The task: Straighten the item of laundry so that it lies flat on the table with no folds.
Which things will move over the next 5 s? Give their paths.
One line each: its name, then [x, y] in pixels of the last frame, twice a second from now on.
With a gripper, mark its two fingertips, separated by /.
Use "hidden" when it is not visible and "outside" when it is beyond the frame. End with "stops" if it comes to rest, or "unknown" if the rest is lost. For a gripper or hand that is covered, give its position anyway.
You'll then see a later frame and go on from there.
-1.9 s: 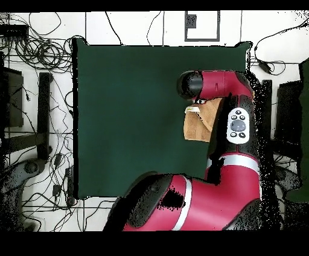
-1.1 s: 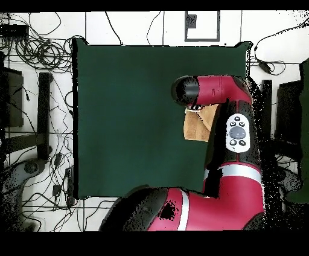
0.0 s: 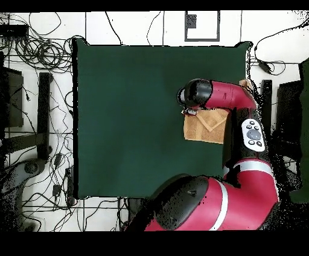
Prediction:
robot gripper: [182, 107]/[191, 109] [182, 106]/[191, 108] [182, 107]/[192, 106] [181, 108]/[190, 106] [184, 107]/[192, 106] [184, 107]/[189, 107] [178, 106]/[182, 106] [167, 105]/[171, 105] [161, 105]/[166, 105] [164, 108]/[172, 108] [174, 110]/[184, 110]

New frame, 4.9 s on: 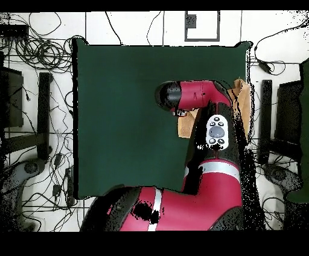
tan towel with white tag: [217, 116] [217, 116] [217, 116] [217, 116] [217, 116] [217, 116] [217, 116] [217, 116] [216, 115] [211, 113] [197, 108]
robot gripper: [173, 110]/[182, 110] [180, 112]/[189, 112] [183, 114]/[192, 113] [183, 113]/[193, 112] [183, 112]/[193, 111] [184, 112]/[192, 111] [186, 112]/[190, 111] [185, 111]/[189, 111] [183, 110]/[186, 110] [178, 107]/[181, 107] [164, 103]/[167, 103]

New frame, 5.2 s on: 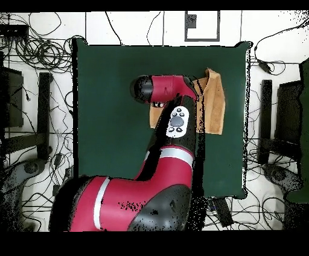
tan towel with white tag: [191, 105] [177, 105] [172, 106] stops
robot gripper: [157, 101]/[160, 101] [145, 103]/[148, 104] [139, 106]/[143, 107] [139, 108]/[146, 111] [147, 109]/[156, 113] [164, 111]/[173, 114] [215, 117]/[220, 124] [239, 114]/[241, 123] [240, 103]/[240, 112] [226, 92]/[224, 101] [214, 79]/[211, 88]

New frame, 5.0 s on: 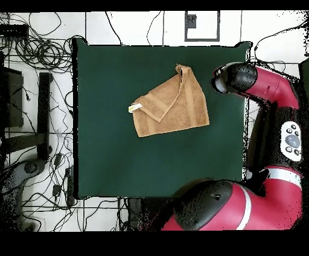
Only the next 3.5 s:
robot gripper: [214, 79]/[211, 88] [208, 72]/[204, 81] [204, 69]/[200, 77] [198, 75]/[193, 83] [194, 87]/[189, 95] [205, 91]/[201, 100] [225, 93]/[222, 103] [230, 92]/[226, 102]

